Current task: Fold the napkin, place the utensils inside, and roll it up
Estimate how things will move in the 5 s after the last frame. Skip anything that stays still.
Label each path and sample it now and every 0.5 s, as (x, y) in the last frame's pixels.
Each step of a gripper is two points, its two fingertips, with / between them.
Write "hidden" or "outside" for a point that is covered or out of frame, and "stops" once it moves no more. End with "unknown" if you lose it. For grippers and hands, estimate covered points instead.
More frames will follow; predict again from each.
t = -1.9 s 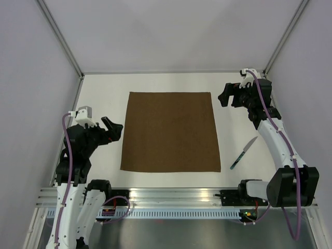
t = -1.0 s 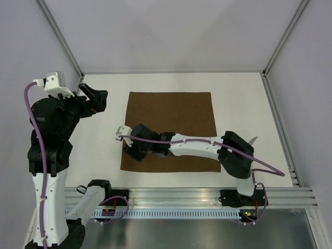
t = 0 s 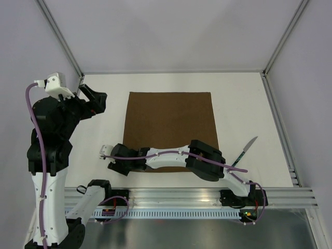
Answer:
brown cloth napkin: (171, 132) (170, 133) (169, 134) (168, 135) (171, 133) (176, 129) (180, 126) (182, 125) (182, 124) stops
robot's left gripper: (86, 99)/(105, 93) (86, 100)/(105, 94) (86, 100)/(105, 94) (86, 100)/(105, 94) (88, 99)/(107, 94) (95, 96)/(113, 91) (99, 94)/(116, 89) (101, 93)/(118, 88) stops
robot's right gripper: (120, 169)/(123, 161) (121, 167)/(122, 166) (119, 170)/(119, 170) (116, 167)/(116, 167) (133, 137)/(133, 137) (157, 111)/(157, 111) (176, 105)/(176, 105) (187, 98)/(187, 98) (193, 95)/(193, 95) (198, 93)/(198, 93) (199, 90)/(199, 90)

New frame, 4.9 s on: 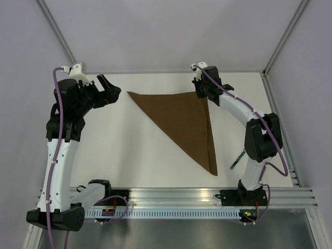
green-handled knife: (244, 153) (244, 153) (244, 153) (244, 153) (244, 153) (244, 153) (244, 153) (244, 153) (244, 152) (242, 147) (239, 142)
robot's left gripper: (103, 93)/(119, 89) (103, 94)/(120, 90) (103, 94)/(120, 90) (104, 94)/(121, 90) (106, 96)/(122, 91) (112, 106)/(127, 102) (116, 110)/(130, 107) stops
robot's right gripper: (199, 91)/(199, 91) (200, 88)/(200, 88) (201, 87)/(201, 87) (203, 85)/(203, 85) (199, 88)/(206, 85) (215, 99)/(227, 95) (238, 146)/(248, 142) (239, 161)/(250, 157) (241, 160)/(251, 156) (241, 152)/(251, 149) (241, 142)/(251, 139)

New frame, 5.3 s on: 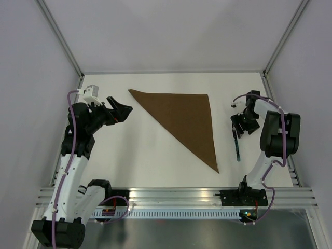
green-handled knife: (236, 142) (234, 141) (234, 141) (234, 140) (234, 136) (222, 124) (185, 115) (166, 118) (165, 120) (165, 121) (165, 123)
robot's left gripper: (118, 110)/(131, 107) (118, 110)/(131, 107) (118, 110)/(132, 107) (118, 110)/(132, 107) (119, 111)/(132, 108) (119, 108)/(132, 104) (114, 101)/(128, 97) (111, 102)/(126, 97) stops
robot's right gripper: (239, 137)/(248, 134) (240, 133)/(249, 130) (239, 147)/(247, 141) (237, 147)/(244, 141) (240, 144)/(240, 144) (231, 123)/(231, 123) (188, 117)/(188, 117) (170, 125)/(170, 125) stops

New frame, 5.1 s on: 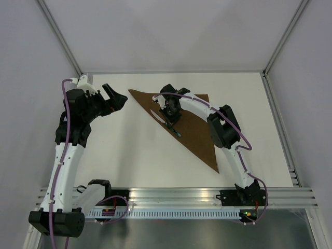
robot's left gripper: (111, 103)/(126, 97) (111, 103)/(126, 97) (111, 103)/(126, 97) (111, 103)/(126, 97) (112, 103)/(126, 97) (121, 104)/(136, 102) (179, 132)/(192, 147) (202, 158)/(207, 174) (212, 164)/(214, 175) (219, 168)/(220, 174) (219, 171)/(219, 171)
robot's right gripper: (170, 127)/(170, 127) (171, 127)/(171, 127) (171, 128)/(171, 128) (172, 128)/(172, 128) (173, 132)/(175, 130) (174, 119)/(181, 116) (216, 93)/(223, 93) (222, 94)/(228, 94) stops

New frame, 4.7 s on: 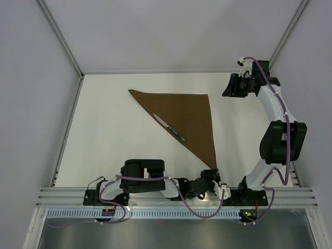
brown cloth napkin: (185, 120) (184, 119) (182, 117) (181, 116) (180, 114) (179, 113) stops
robot's left gripper: (219, 170)/(220, 173) (219, 170)/(219, 170) (211, 139)/(211, 139) (185, 119)/(185, 119) (170, 112)/(170, 112) (163, 110)/(163, 110) (158, 110)/(158, 110) (159, 109)/(159, 109) (153, 109)/(158, 108) (130, 96)/(136, 92) (128, 101)/(134, 96)
robot's right gripper: (223, 94)/(229, 95) (224, 94)/(229, 95) (223, 94)/(228, 95) (223, 94)/(228, 95) (223, 94)/(228, 95) (221, 95)/(226, 95) (219, 95)/(224, 95) (219, 95)/(224, 95) stops

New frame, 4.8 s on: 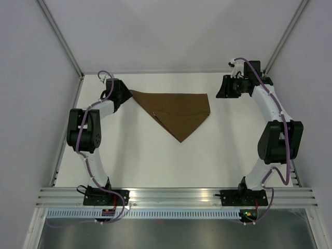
brown cloth napkin: (178, 112) (178, 112) (178, 112) (178, 111) (180, 113) (182, 114) (184, 116) (185, 117) stops
robot's left gripper: (126, 97)/(132, 93) (130, 98)/(135, 94) (134, 94)/(134, 94) (131, 91)/(131, 91) (159, 92)/(159, 92) (175, 113)/(175, 113) (179, 126)/(179, 126) (184, 133)/(186, 136) (190, 137)/(193, 141) (165, 98)/(168, 99) (154, 114)/(154, 114)
robot's right gripper: (217, 96)/(222, 96) (217, 97)/(221, 97) (214, 97)/(218, 97) (207, 100)/(211, 99) (202, 104)/(205, 103) (200, 105)/(204, 104) (200, 105)/(204, 104) (199, 108)/(203, 107) (198, 109)/(202, 108) (204, 120)/(207, 119) (207, 127)/(209, 126)

